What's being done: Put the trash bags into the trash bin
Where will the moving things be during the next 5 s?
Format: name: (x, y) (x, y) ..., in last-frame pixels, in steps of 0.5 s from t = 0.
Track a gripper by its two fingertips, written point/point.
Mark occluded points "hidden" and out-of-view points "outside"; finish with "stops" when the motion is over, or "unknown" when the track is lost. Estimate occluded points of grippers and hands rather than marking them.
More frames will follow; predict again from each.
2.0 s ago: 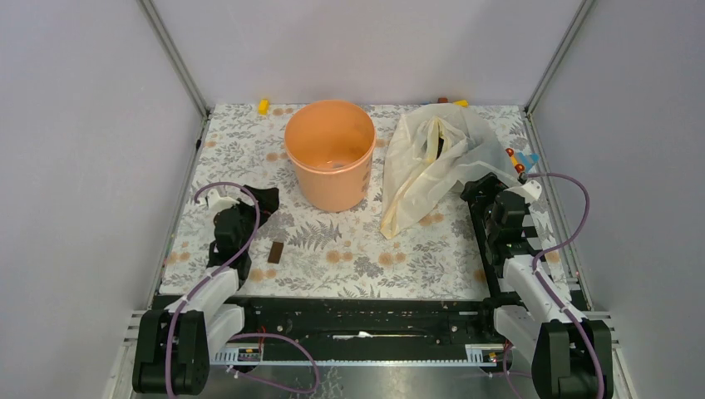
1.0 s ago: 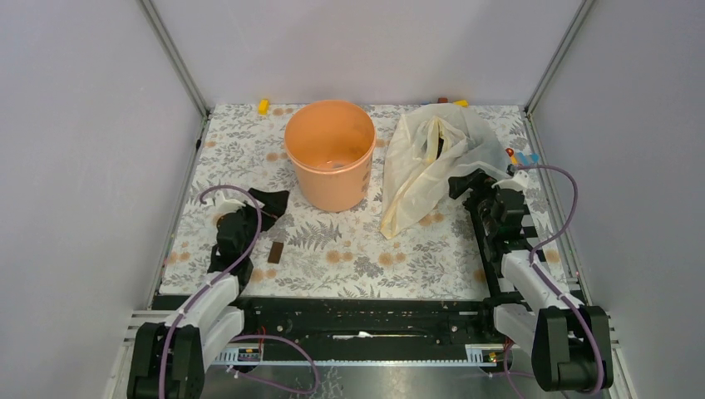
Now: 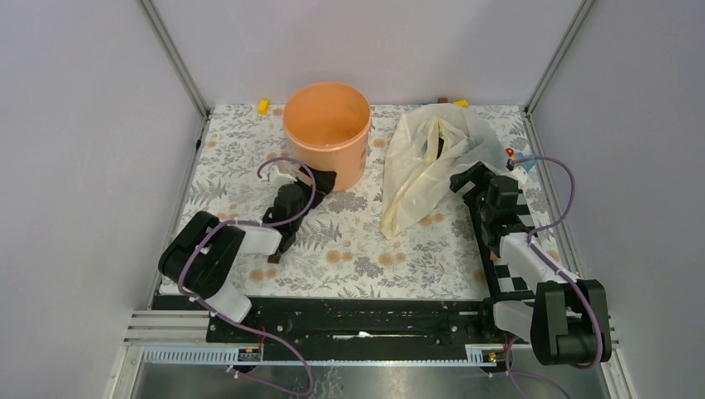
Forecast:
translucent yellow-rimmed bag: (438, 160) (442, 164) (448, 180) (453, 191) (453, 191) (451, 192) (451, 190) (442, 198) (428, 207) (421, 208) (420, 208)
black trash bag: (443, 147) (446, 147) (448, 159) (447, 171) (447, 171) (446, 172) (446, 172) (444, 179) (444, 186) (434, 186) (431, 186)
robot's left gripper: (318, 188)/(333, 172) (317, 191)/(335, 177) (371, 206)/(395, 209) (404, 216)/(428, 224) (414, 206)/(441, 214) (414, 203)/(441, 209) (430, 203)/(438, 205) (396, 219)/(396, 219) (362, 229)/(362, 229) (353, 229)/(353, 229) (346, 231)/(346, 231)
robot's right gripper: (453, 176)/(474, 193) (464, 176)/(472, 185) (496, 205)/(496, 205) (480, 196)/(503, 212) (454, 176)/(477, 184) (471, 197)/(471, 197) (466, 200)/(482, 206) (437, 197)/(457, 202) (458, 198)/(477, 203) (420, 194)/(448, 194) (434, 184)/(463, 185)

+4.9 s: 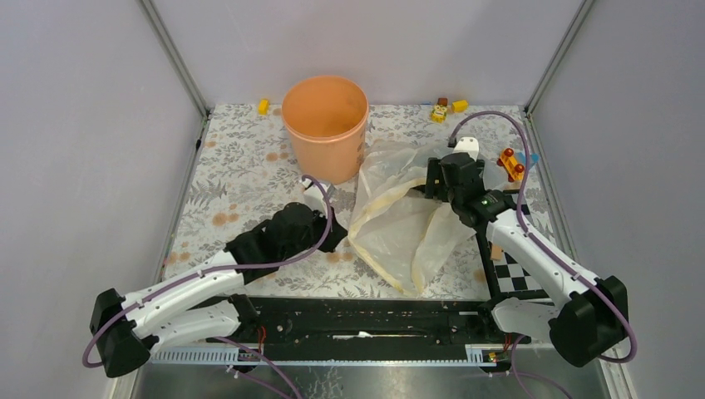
translucent yellow-rimmed bag: (420, 208) (421, 209) (421, 209) (421, 209) (420, 211) (429, 209) (429, 209) (427, 211) (426, 210) (432, 207) (439, 211)
robot's left gripper: (347, 231)/(347, 231) (337, 227)/(355, 233) (362, 200)/(389, 211) (374, 191)/(399, 201) (380, 197)/(380, 197) (392, 177)/(392, 177) (397, 179)/(397, 179) (395, 181)/(395, 181) (395, 182)/(395, 182) (396, 175)/(396, 175) (405, 177)/(405, 177)
robot's right gripper: (432, 183)/(462, 184) (434, 190)/(459, 188) (438, 197)/(460, 198) (436, 205)/(445, 205) (457, 200)/(457, 200) (458, 200)/(479, 203) (410, 202)/(428, 195) (453, 190)/(479, 192) (421, 184)/(442, 179) (432, 198)/(432, 198) (471, 180)/(477, 182)

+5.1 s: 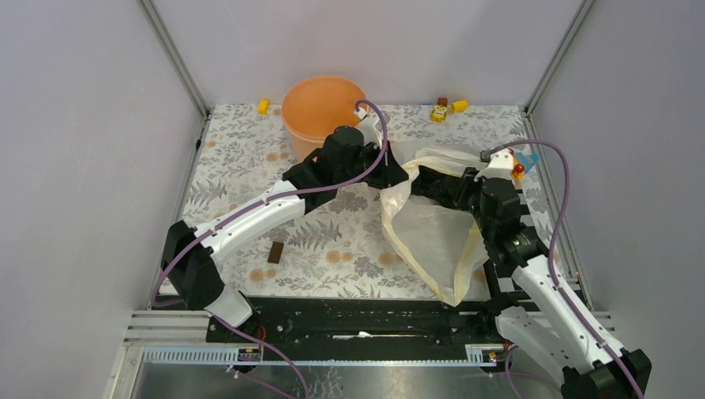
translucent yellow-rimmed bag: (441, 212) (445, 212) (448, 205) (443, 205) (443, 206) (446, 204) (447, 195) (443, 190) stops
black trash bag: (441, 186) (442, 185) (441, 179) (442, 179) (451, 179) (449, 178) (432, 186) (414, 229) (382, 229) (372, 238) (370, 235)
robot's left gripper: (408, 176)/(408, 176) (415, 171)/(415, 171) (416, 172)/(416, 172) (411, 180)/(411, 180) (415, 195)/(415, 195) (441, 181)/(441, 181) (426, 163)/(443, 167) (370, 179)/(396, 187) (329, 211)/(356, 217) (324, 217)/(352, 220) (321, 219)/(346, 215)
robot's right gripper: (455, 181)/(464, 182) (440, 186)/(464, 188) (452, 177)/(474, 184) (452, 171)/(452, 171) (456, 148)/(456, 148) (466, 125)/(466, 125) (442, 161)/(442, 161) (428, 189)/(428, 189) (365, 196)/(369, 195) (360, 199)/(380, 193) (369, 248)/(387, 239)

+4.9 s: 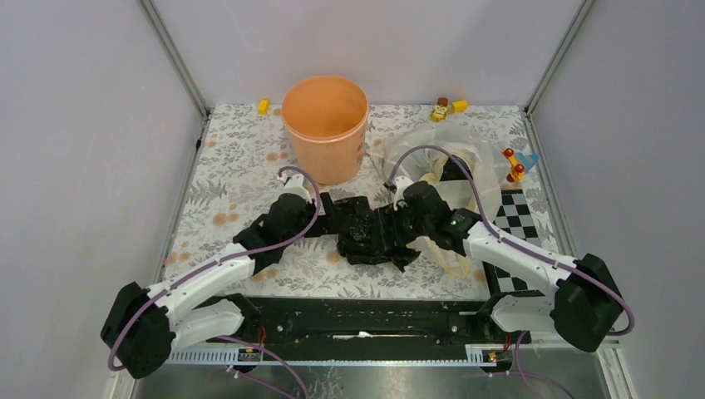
black trash bag: (371, 234) (367, 240) (369, 251) (368, 249) (366, 247) (367, 246) (382, 235) (392, 235) (391, 237) (387, 238) (384, 239)
robot's left gripper: (319, 219)/(344, 216) (331, 217)/(352, 209) (346, 213)/(361, 205) (355, 202)/(355, 202) (344, 204)/(344, 204) (344, 216)/(344, 216) (320, 214)/(320, 214) (308, 217)/(309, 217) (329, 226)/(352, 228) (323, 228)/(338, 228) (332, 230)/(332, 230)
robot's right gripper: (371, 242)/(391, 233) (357, 269)/(367, 260) (367, 289)/(374, 283) (367, 285)/(375, 277) (381, 250)/(406, 235) (372, 243)/(383, 236) (432, 207)/(434, 207) (425, 211)/(453, 207) (413, 218)/(431, 213) (414, 214)/(429, 210) (385, 241)/(405, 231)

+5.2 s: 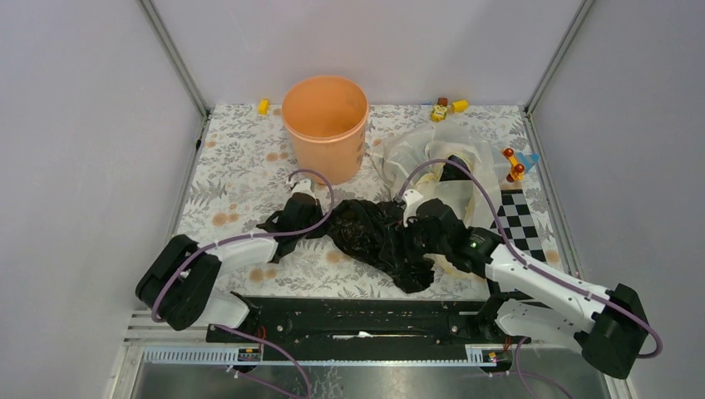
black trash bag: (382, 239) (378, 227) (377, 213) (376, 206) (373, 224) (368, 227) (366, 228) (367, 220) (364, 209) (357, 217) (356, 226)
robot's left gripper: (328, 224)/(328, 224) (322, 213)/(322, 213) (317, 201)/(317, 201) (295, 187)/(295, 187) (309, 194)/(309, 194) (313, 198)/(313, 198) (319, 205)/(319, 205) (332, 162)/(332, 162) (310, 158)/(316, 160) (308, 218)/(331, 213) (304, 233)/(324, 220)
robot's right gripper: (380, 255)/(398, 243) (380, 252)/(386, 249) (413, 204)/(413, 204) (453, 186)/(453, 186) (399, 206)/(420, 196) (370, 212)/(388, 201) (369, 234)/(369, 234) (368, 240)/(368, 240) (387, 227)/(387, 227) (382, 241)/(382, 241) (373, 252)/(373, 252)

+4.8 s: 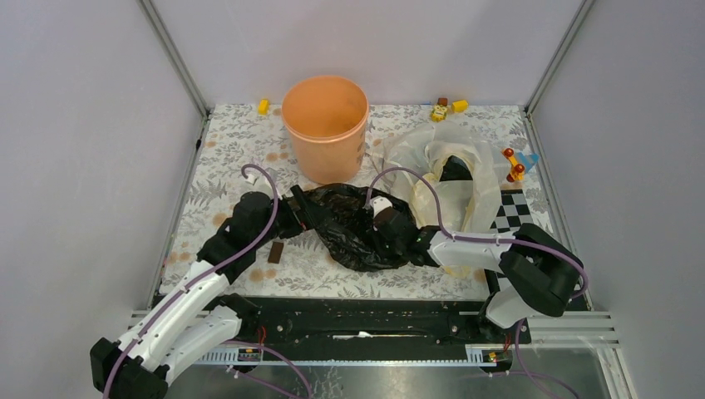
robot's left gripper: (306, 220)/(328, 210) (311, 229)/(318, 225) (330, 208)/(330, 208) (335, 211)/(335, 211) (328, 232)/(328, 232) (323, 230)/(323, 230) (321, 230)/(321, 230) (299, 228)/(319, 225) (332, 204)/(340, 204) (379, 222)/(379, 222) (385, 228)/(385, 228)
robot's right gripper: (375, 250)/(375, 250) (369, 258)/(369, 258) (368, 255)/(368, 255) (379, 248)/(379, 248) (375, 235)/(389, 229) (411, 205)/(437, 204) (406, 216)/(422, 216) (408, 209)/(408, 209) (404, 210)/(404, 210) (405, 213)/(405, 213) (405, 200)/(405, 200)

